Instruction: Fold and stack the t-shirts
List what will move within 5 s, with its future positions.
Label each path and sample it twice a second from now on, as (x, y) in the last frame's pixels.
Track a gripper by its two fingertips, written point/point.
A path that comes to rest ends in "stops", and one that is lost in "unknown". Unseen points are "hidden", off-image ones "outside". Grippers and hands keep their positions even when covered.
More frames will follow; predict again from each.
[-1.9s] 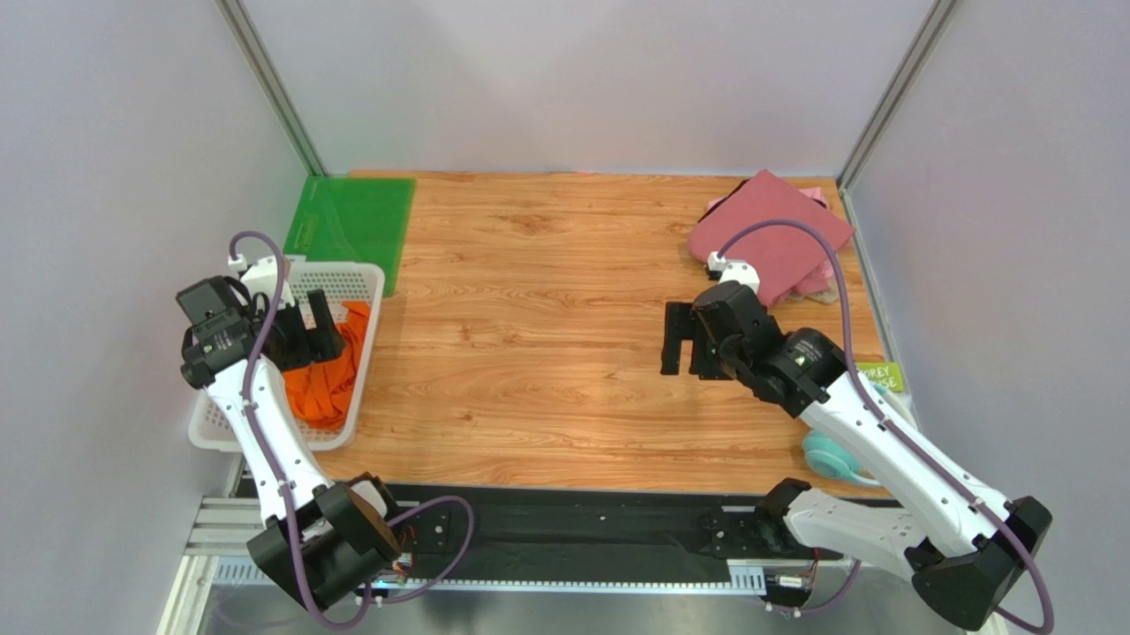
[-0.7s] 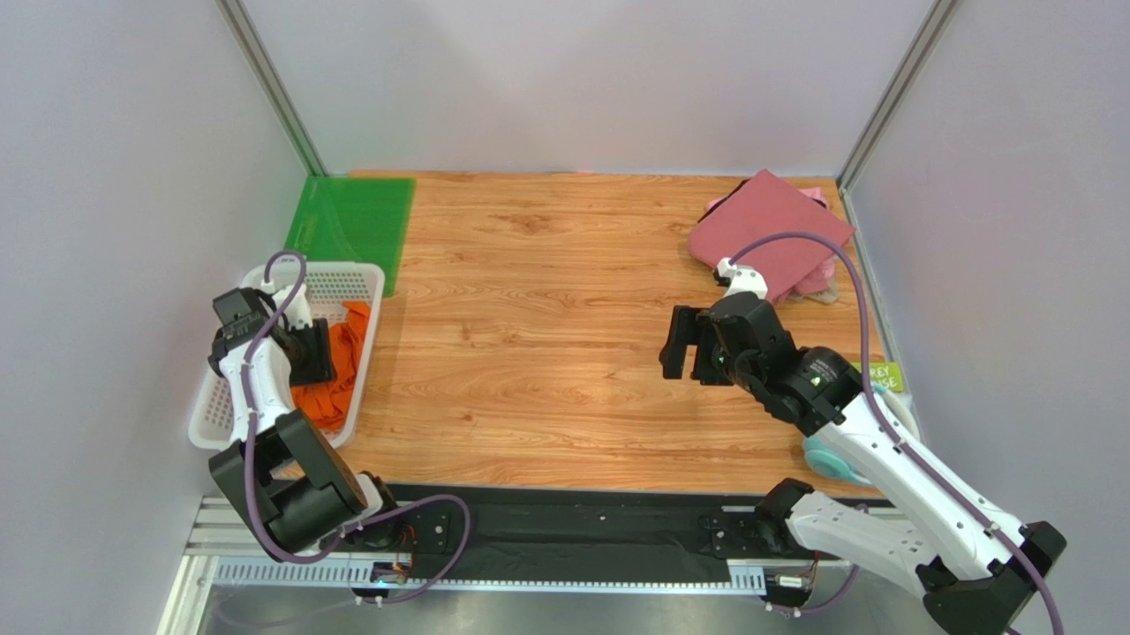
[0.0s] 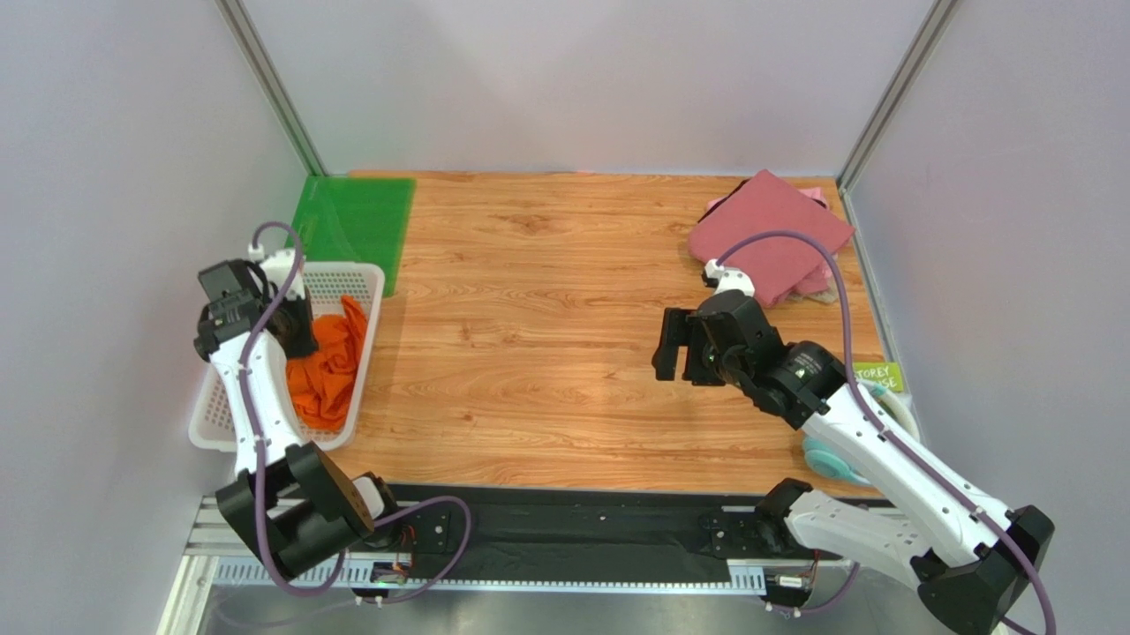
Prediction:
orange t-shirt: (323, 363) (266, 158) (397, 261) (489, 348) (511, 369) (561, 367) (581, 365) stops
robot's left gripper: (315, 345)/(315, 345) (196, 128)/(196, 128) (340, 181)/(340, 181) (478, 309)/(478, 309) (515, 325)/(515, 325) (539, 281)/(566, 319) (449, 290)/(492, 325) (475, 328)/(506, 347) (486, 344)/(510, 356) (504, 335)/(521, 344) (516, 332)/(516, 332)
robot's right gripper: (655, 361)/(703, 362) (654, 360)/(699, 361) (667, 353)/(709, 356) (687, 348)/(728, 351) (681, 350)/(719, 354) (663, 352)/(710, 355) (636, 365)/(688, 365) (619, 379)/(658, 381) (617, 374)/(656, 379) (573, 369)/(610, 366) (554, 369)/(589, 364)

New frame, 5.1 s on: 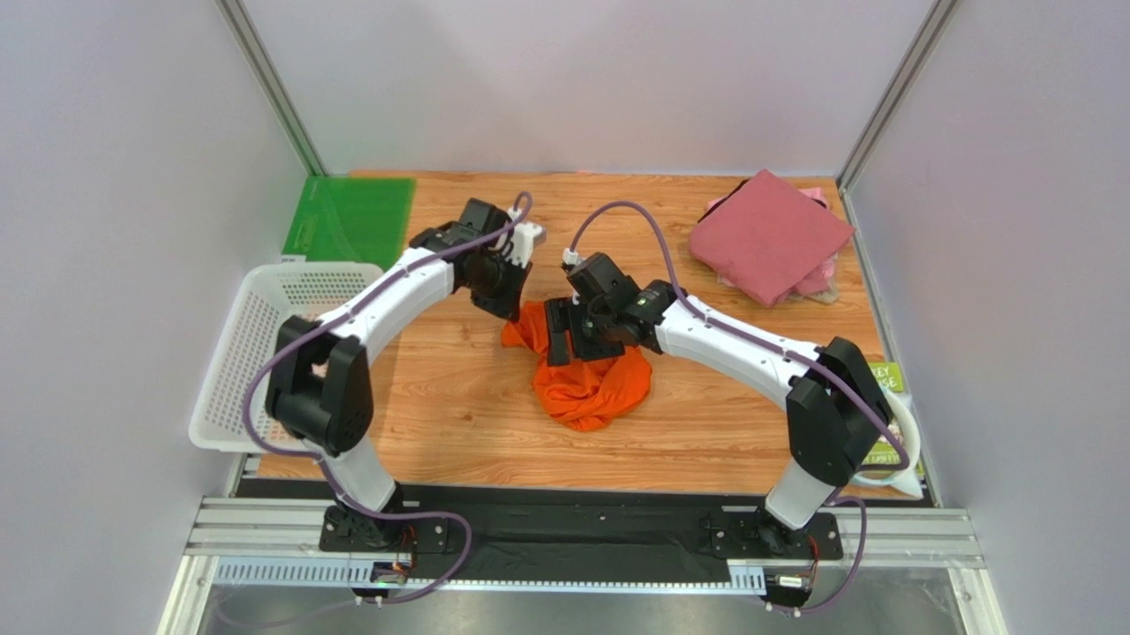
orange t-shirt: (583, 365) (546, 311) (530, 321) (504, 321) (507, 335) (527, 354) (586, 401) (605, 415) stops
robot's left gripper: (518, 318)/(518, 318) (506, 215)/(506, 215) (503, 225)/(503, 225) (466, 201)/(466, 201) (482, 218)/(482, 218) (534, 260)/(534, 260) (675, 326)/(684, 351) (554, 269)/(583, 307) (513, 321)/(545, 345) (507, 337)/(539, 359) (506, 363)/(536, 382)
robot's right gripper: (550, 363)/(585, 358) (542, 331)/(579, 316) (523, 359)/(558, 339) (500, 365)/(536, 344) (463, 354)/(504, 324) (511, 340)/(554, 312) (599, 312)/(634, 283) (613, 311)/(656, 286) (652, 362)/(695, 365) (643, 384)/(677, 388) (645, 380)/(676, 385)

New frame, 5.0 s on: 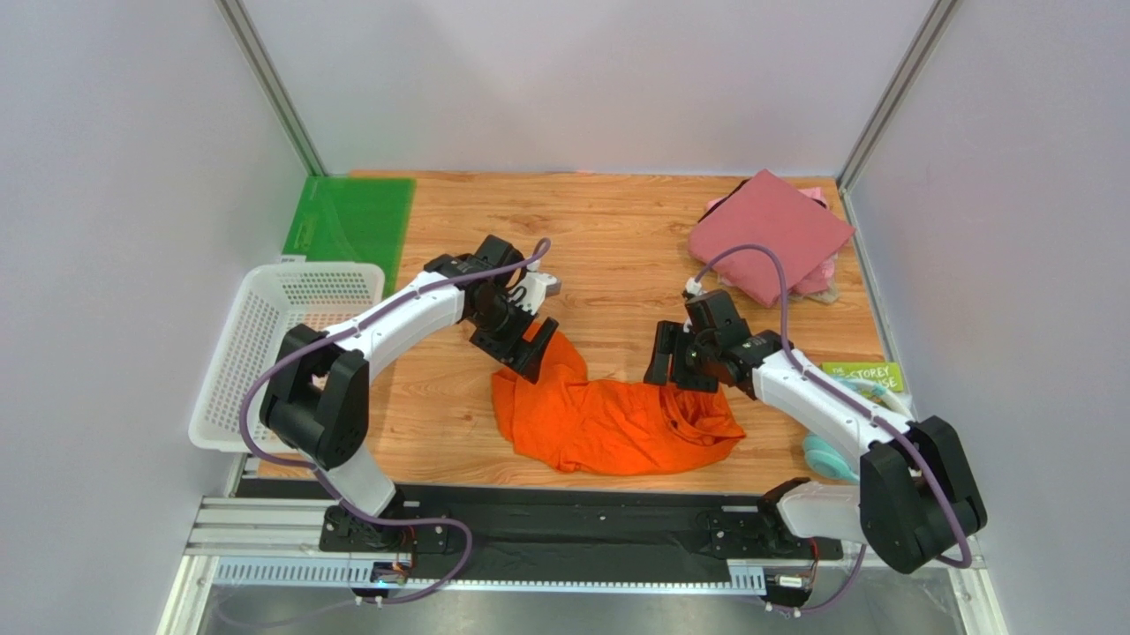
orange t-shirt: (606, 415) (606, 415) (607, 415) (609, 415) (606, 412) (600, 342) (547, 310) (407, 348) (436, 376) (495, 374) (493, 376)
robot's left gripper: (506, 361)/(536, 380) (504, 383)/(533, 399) (518, 384)/(540, 394) (531, 381)/(539, 385) (533, 378)/(533, 378) (520, 303)/(520, 303) (435, 172)/(435, 172) (312, 236)/(312, 236) (515, 227)/(515, 227) (505, 215)/(505, 215) (504, 221)/(504, 221)
robot's right gripper: (645, 380)/(676, 385) (644, 385)/(664, 388) (649, 387)/(657, 388) (651, 387)/(651, 387) (650, 386)/(651, 386) (665, 333)/(666, 333) (762, 261)/(762, 261) (788, 319)/(788, 318) (619, 377)/(636, 367) (554, 400)/(587, 376) (545, 377)/(582, 348)

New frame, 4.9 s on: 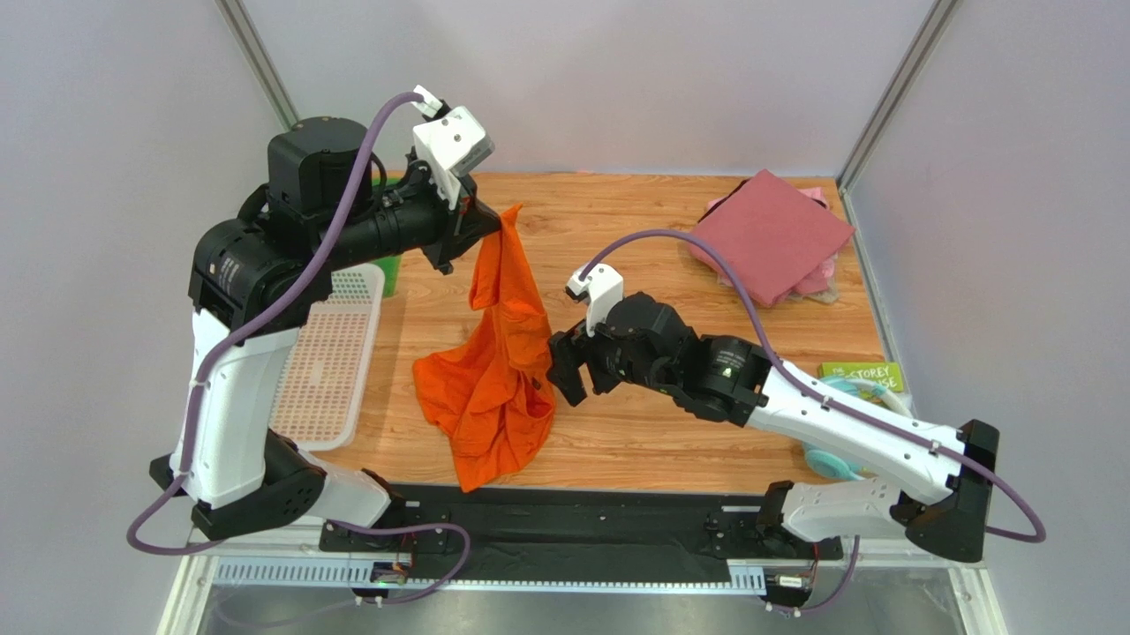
orange t-shirt: (493, 376) (493, 376) (491, 376) (525, 382) (579, 398) (602, 407) (610, 403) (618, 400) stops
robot's left gripper: (504, 221)/(504, 221) (505, 222)/(505, 222) (501, 222)/(501, 222) (484, 228)/(502, 252) (489, 285)/(525, 326) (508, 349)/(534, 376) (527, 411)/(536, 432) (532, 406)/(541, 435) (553, 394)/(561, 437) (557, 404)/(562, 449) (557, 415)/(560, 446)
robot's right gripper: (549, 376)/(587, 347) (525, 376)/(558, 347) (521, 366)/(530, 357) (580, 318)/(581, 318) (629, 315)/(630, 314) (631, 327)/(631, 327) (655, 305)/(656, 305) (668, 305)/(669, 305) (663, 309)/(664, 309) stops

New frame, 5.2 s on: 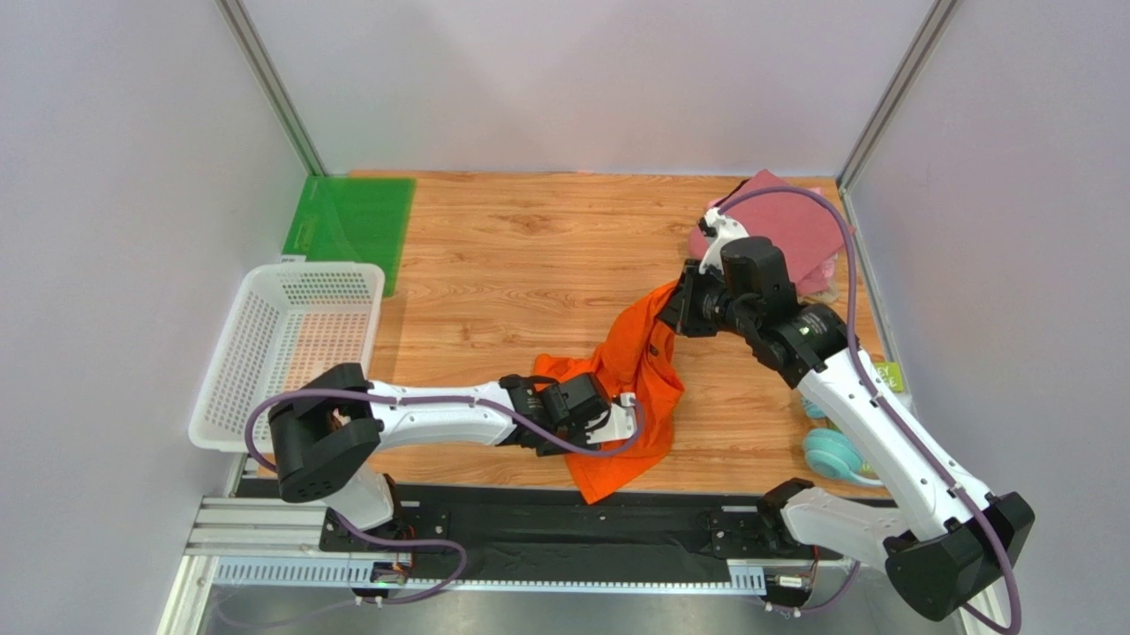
orange t-shirt: (620, 399) (621, 397) (621, 397) (619, 397) (594, 330) (589, 319) (583, 375) (591, 375) (595, 374) (577, 409) (568, 397)
robot's left gripper: (554, 415)/(557, 439) (556, 405)/(557, 410) (556, 397)/(561, 421) (554, 410)/(554, 410) (474, 212)/(474, 212) (345, 186)/(345, 186) (330, 257)/(330, 257) (392, 273)/(392, 273) (336, 253)/(336, 253) (340, 309)/(340, 309) (422, 259)/(422, 259)
robot's right gripper: (659, 313)/(660, 313) (660, 317)/(660, 317) (661, 316)/(662, 316) (661, 316)/(662, 316) (684, 301)/(684, 301) (788, 303)/(789, 303) (783, 330)/(783, 330) (739, 323)/(739, 323) (769, 351)/(770, 351) (763, 368)/(764, 368) (708, 309)/(708, 309)

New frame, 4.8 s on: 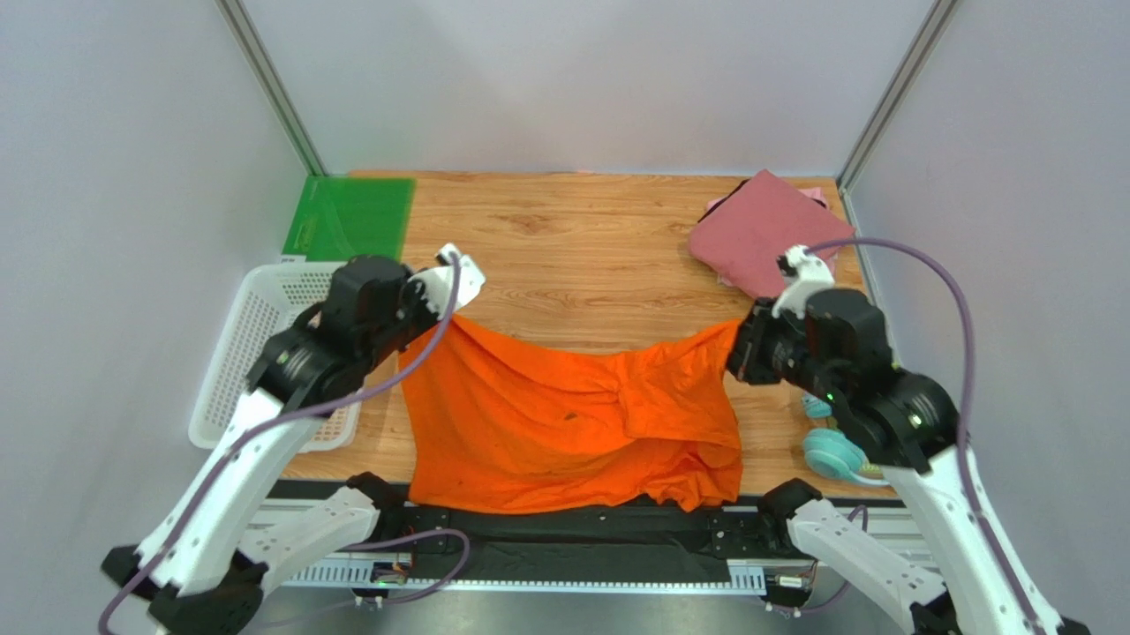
orange t-shirt: (570, 422) (564, 366) (563, 352) (568, 343) (570, 340) (570, 340) (570, 340) (570, 340) (570, 340) (563, 343) (554, 348)
robot's left gripper: (415, 297)/(415, 297) (418, 227)/(418, 227) (429, 228)/(429, 228) (421, 243)/(421, 243) (400, 228)/(433, 255) (448, 272)/(480, 308) (444, 338)/(473, 369) (431, 369)/(459, 401) (428, 383)/(454, 415) (410, 381)/(435, 412) (402, 379)/(427, 408)
robot's right gripper: (716, 345)/(716, 345) (694, 291)/(694, 291) (672, 267)/(672, 267) (686, 244)/(698, 248) (696, 245)/(715, 250) (663, 313)/(680, 316) (671, 363)/(687, 367) (671, 371)/(686, 374) stops

